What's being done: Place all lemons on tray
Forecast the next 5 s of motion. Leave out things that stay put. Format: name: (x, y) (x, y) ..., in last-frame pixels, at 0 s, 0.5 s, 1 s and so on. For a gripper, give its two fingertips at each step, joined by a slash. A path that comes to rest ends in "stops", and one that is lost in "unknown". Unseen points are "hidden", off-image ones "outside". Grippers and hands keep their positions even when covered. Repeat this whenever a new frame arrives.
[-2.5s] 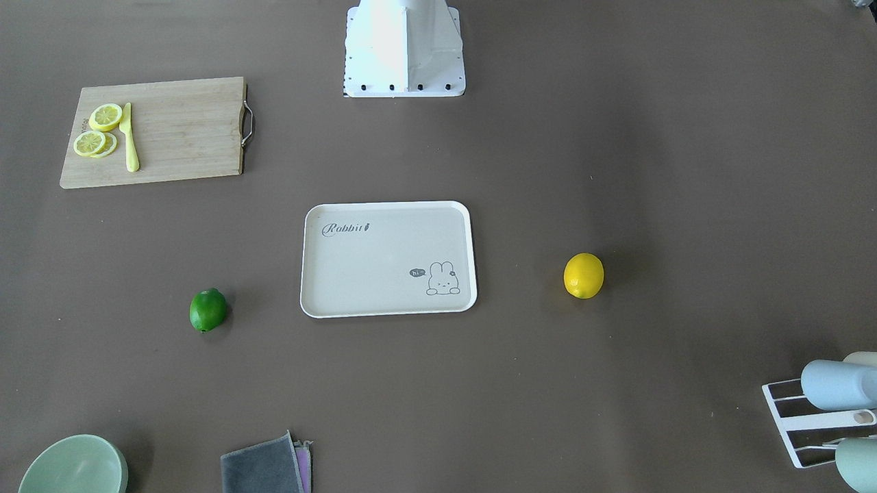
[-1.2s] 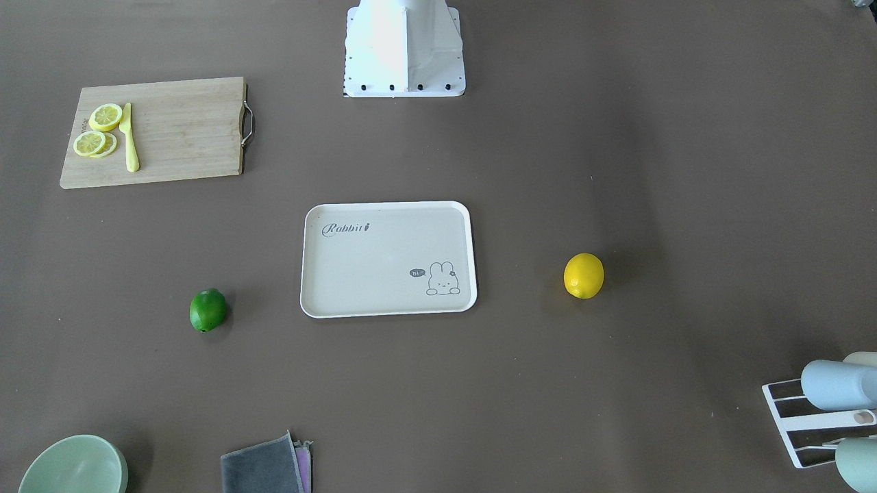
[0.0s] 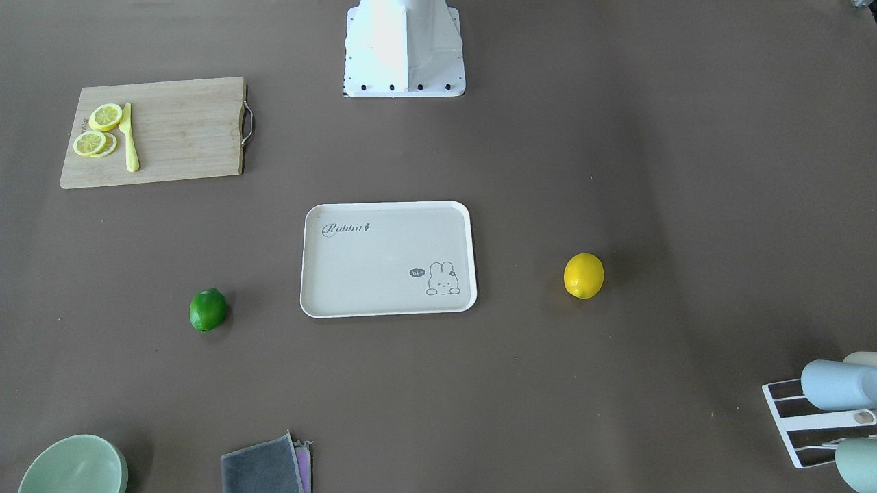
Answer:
robot's left gripper: outside outside outside outside outside outside outside outside/(874, 177) outside/(860, 193) (864, 219)/(822, 216) (853, 223)/(809, 220)
robot's right gripper: outside outside outside outside outside outside (68, 248)/(11, 259) (164, 262)/(110, 271) (211, 277)/(158, 284) (220, 291)/(168, 296) (229, 299)/(177, 303)

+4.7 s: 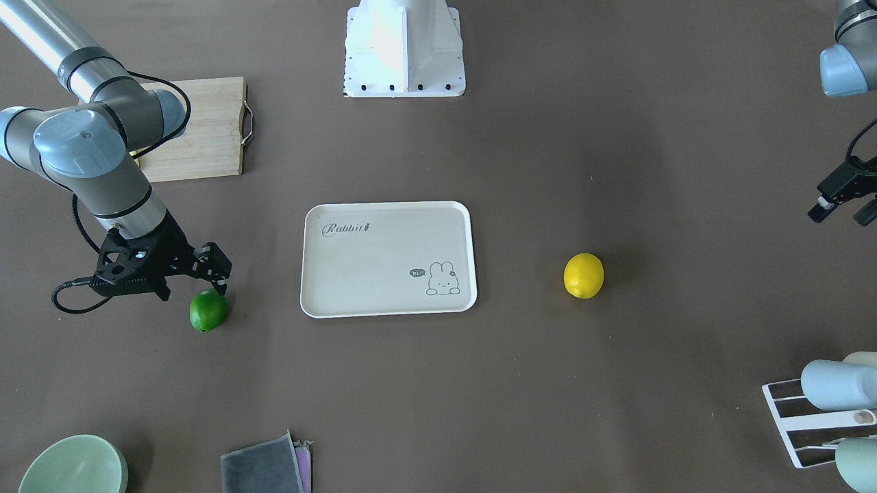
green lime: (208, 310) (208, 310) (208, 310) (211, 308) (223, 301) (230, 294) (236, 288) stops
robot's left gripper: (858, 222)/(815, 218) (851, 227)/(808, 223) (850, 233)/(806, 229) (847, 235)/(804, 230) (779, 247)/(737, 245) (679, 248)/(636, 245) (639, 253)/(592, 240) (637, 275)/(588, 256) (620, 283)/(572, 263) (609, 282)/(563, 262) (607, 285)/(561, 266)
robot's right gripper: (224, 294)/(172, 299) (234, 306)/(182, 309) (235, 309)/(185, 312) (233, 310)/(202, 311) (249, 299)/(216, 300) (261, 289)/(228, 290) stops

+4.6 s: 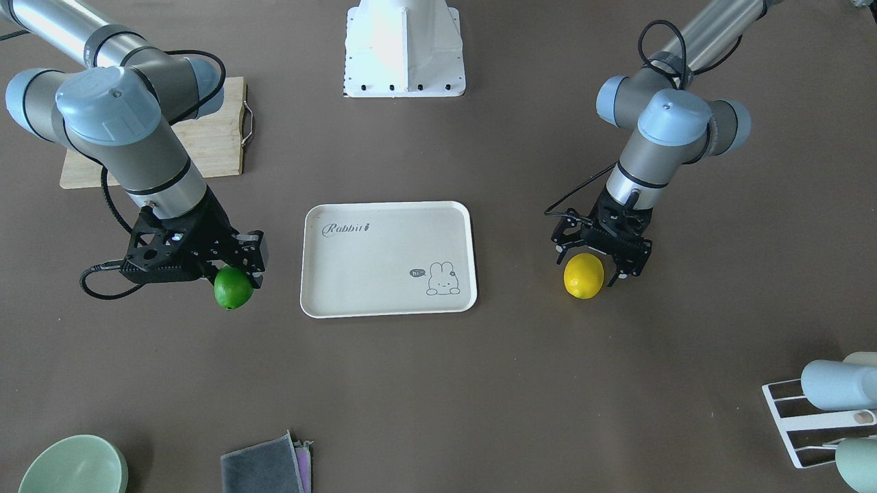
green lime: (233, 286) (233, 286) (233, 285) (254, 274) (281, 260) (305, 251) (322, 253) (339, 256) (344, 255) stops
yellow lemon: (584, 275) (584, 275) (584, 275) (550, 263) (506, 247) (470, 236) (455, 237) (440, 238) stops
robot's left gripper: (608, 283)/(562, 262) (607, 286)/(562, 266) (608, 288)/(563, 269) (591, 282)/(557, 268) (546, 259)/(508, 246) (480, 244)/(443, 235) (456, 245)/(420, 239) (456, 246)/(421, 240) (455, 245)/(420, 239) (464, 246)/(417, 238) (512, 261)/(459, 250)
robot's right gripper: (260, 287)/(226, 288) (259, 286)/(226, 288) (260, 285)/(226, 287) (262, 283)/(228, 285) (284, 270)/(251, 273) (341, 247)/(310, 249) (355, 262)/(325, 263) (361, 261)/(332, 262) (364, 257)/(335, 258) (368, 263)/(320, 264) (349, 274)/(297, 275)

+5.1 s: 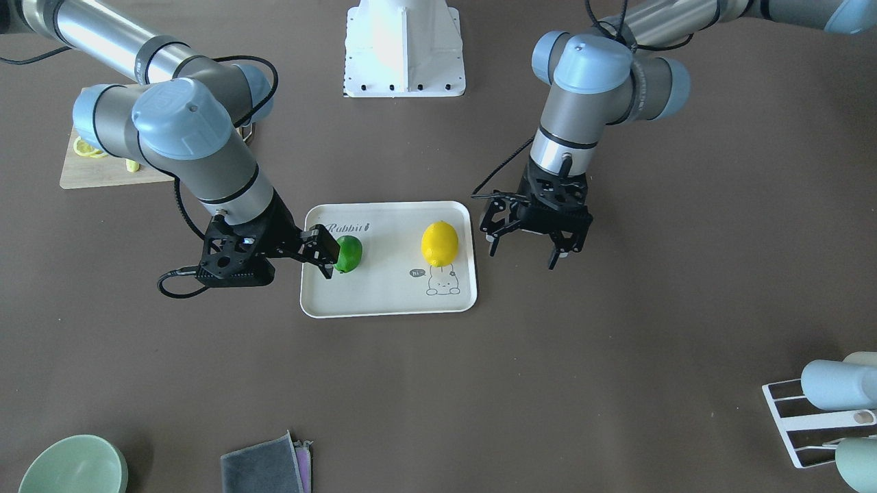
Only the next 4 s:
robot's left gripper: (544, 266)/(491, 253) (642, 269)/(587, 260) (729, 255)/(674, 249) outside/(853, 216) outside outside stops
robot's right gripper: (331, 278)/(278, 279) (211, 303)/(151, 309) (127, 307)/(63, 316) outside outside outside outside stops

